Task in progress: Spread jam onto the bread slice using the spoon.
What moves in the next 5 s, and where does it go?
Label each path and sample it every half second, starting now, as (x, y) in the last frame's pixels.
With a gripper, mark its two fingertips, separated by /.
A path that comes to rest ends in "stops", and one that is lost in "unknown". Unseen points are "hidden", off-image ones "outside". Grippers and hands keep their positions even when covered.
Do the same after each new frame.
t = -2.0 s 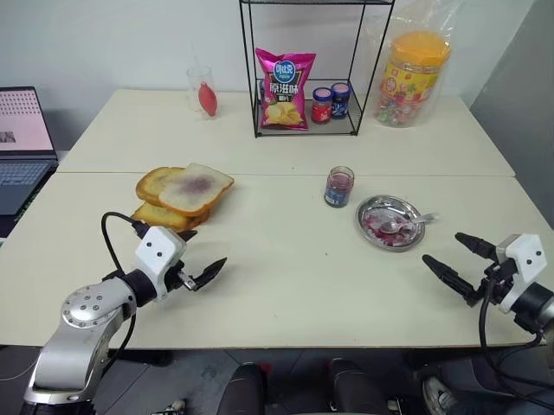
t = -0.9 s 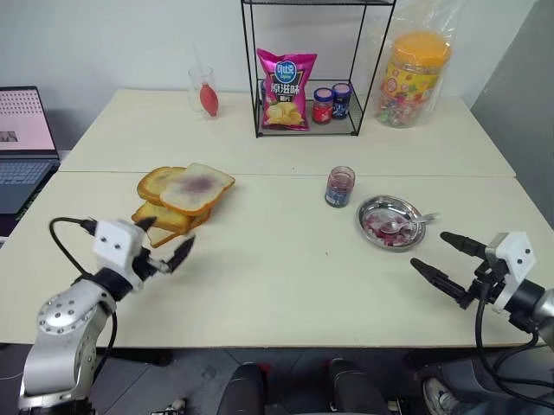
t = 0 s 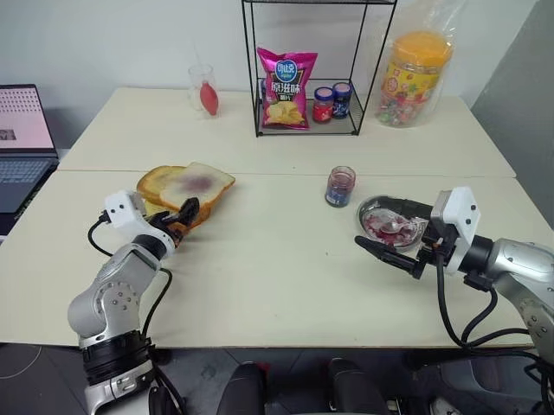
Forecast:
white bread slice: (197, 188) (199, 186) (200, 186) (221, 201) (267, 254) (261, 262) (293, 262) stops
left gripper: (177, 212)/(196, 198) (183, 202)/(190, 187) (182, 200)/(183, 195) (211, 202)/(213, 198) (255, 249)/(256, 246) (235, 259)/(236, 257) (272, 255)/(274, 252) (262, 245)/(273, 252) (235, 237)/(246, 255) (276, 220)/(284, 275) (303, 229)/(307, 283)
right gripper: (354, 239)/(377, 198) (355, 233)/(380, 195) (353, 229)/(378, 191) (355, 229)/(379, 192) (374, 254)/(395, 215) (375, 300)/(387, 254) (377, 310)/(387, 263) (366, 303)/(378, 257) (364, 297)/(378, 252) (409, 224)/(445, 208) (425, 214)/(426, 204)

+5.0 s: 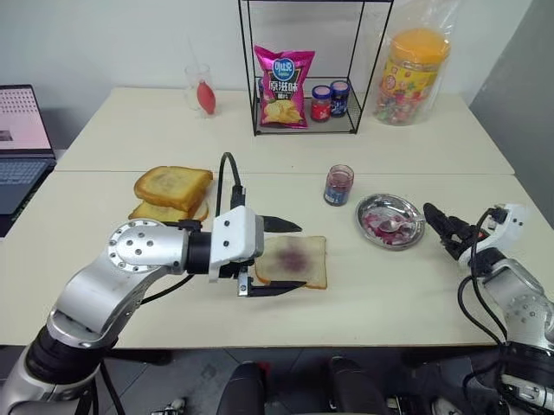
metal spoon: (403, 223) (402, 223) (401, 221) (401, 210) (398, 176) (351, 137) (345, 159) (339, 176) (343, 172) (344, 165) (343, 170)
left gripper: (303, 229)/(307, 283) (303, 227)/(307, 281) (301, 225)/(306, 278) (293, 221)/(300, 271) (271, 200)/(290, 241) (263, 179)/(291, 211) (266, 184)/(293, 216) stops
right gripper: (425, 214)/(426, 204) (421, 209)/(420, 202) (420, 206)/(419, 201) (424, 194)/(424, 188) (424, 153)/(423, 144) (364, 107)/(363, 99) (348, 138)/(345, 132) (338, 158)/(334, 153) (350, 154)/(346, 148) (357, 144)/(354, 137) (348, 149)/(345, 144)

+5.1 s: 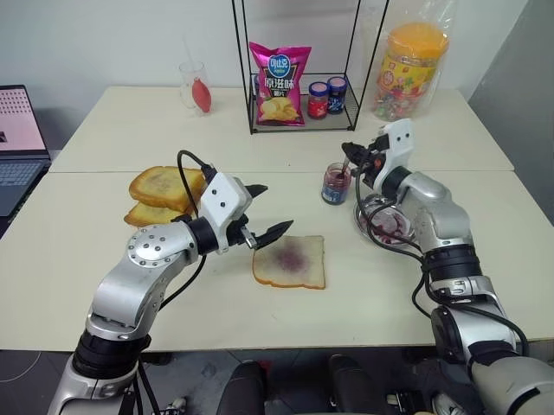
metal spoon: (343, 171) (338, 177) (342, 172) (344, 166) (347, 164) (350, 160) (352, 158) (350, 162) (339, 176) (332, 181) (340, 169)
right gripper: (346, 150)/(343, 145) (342, 159)/(340, 154) (355, 153)/(352, 145) (360, 147)/(358, 140) (366, 145)/(364, 137) (371, 141)/(369, 133) (374, 139)/(373, 130) (366, 143)/(364, 135) (341, 158)/(338, 153) (340, 163)/(338, 157) (354, 147)/(351, 140)

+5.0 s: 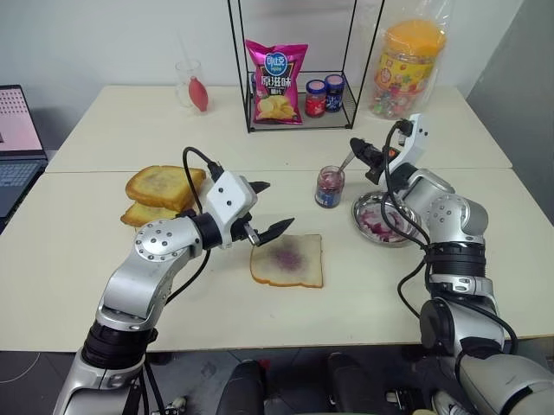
metal spoon: (340, 169) (336, 174) (330, 181) (329, 182) (326, 184) (328, 181) (329, 177) (330, 175) (331, 173) (332, 172) (335, 169)
right gripper: (354, 147)/(351, 140) (345, 154)/(342, 148) (331, 164)/(327, 159) (332, 165)/(329, 159) (335, 167)/(332, 160) (338, 162)/(336, 155) (341, 157)/(338, 150) (345, 154)/(342, 146) (347, 153)/(345, 145) (350, 153)/(349, 145) (354, 151)/(353, 144)

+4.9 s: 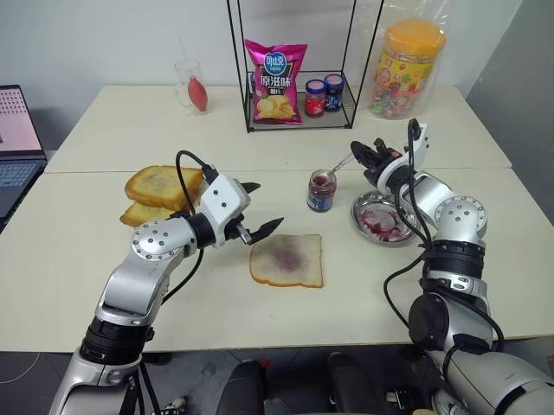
metal spoon: (335, 169) (338, 167) (340, 161) (319, 178) (276, 230) (290, 235) (281, 236) (271, 238) (264, 234) (260, 247) (270, 251)
left gripper: (261, 185)/(284, 217) (262, 185)/(285, 218) (262, 185)/(284, 218) (246, 205)/(269, 239) (209, 254)/(233, 290) (225, 244)/(248, 282) (221, 254)/(241, 292) (219, 257)/(239, 296) (216, 261)/(236, 300) stops
right gripper: (354, 151)/(352, 144) (359, 150)/(358, 142) (364, 144)/(364, 136) (340, 157)/(339, 149) (286, 201)/(283, 194) (293, 213)/(290, 207) (287, 209)/(283, 203) (277, 211)/(273, 204) (271, 206)/(268, 199) (265, 219)/(261, 212) (276, 224)/(273, 218)

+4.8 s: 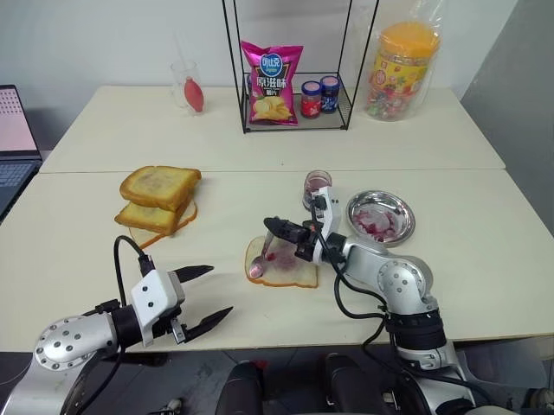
metal spoon: (262, 254) (281, 246) (274, 243) (269, 246) (286, 243) (300, 217) (358, 204) (396, 207) (385, 214) stops
left gripper: (215, 267)/(234, 306) (221, 262)/(240, 301) (223, 255)/(242, 294) (223, 253)/(242, 291) (226, 253)/(245, 290) (232, 249)/(251, 288) (269, 228)/(286, 272) (297, 211)/(313, 258) (299, 208)/(315, 253) (264, 209)/(281, 250) (195, 222)/(215, 261)
right gripper: (267, 227)/(264, 220) (289, 220)/(286, 214) (283, 217)/(279, 211) (279, 220)/(275, 213) (298, 218)/(294, 211) (313, 189)/(311, 182) (377, 183)/(376, 175) (419, 191)/(418, 183) (414, 192)/(423, 189) (411, 193)/(435, 189) (392, 232)/(412, 207)

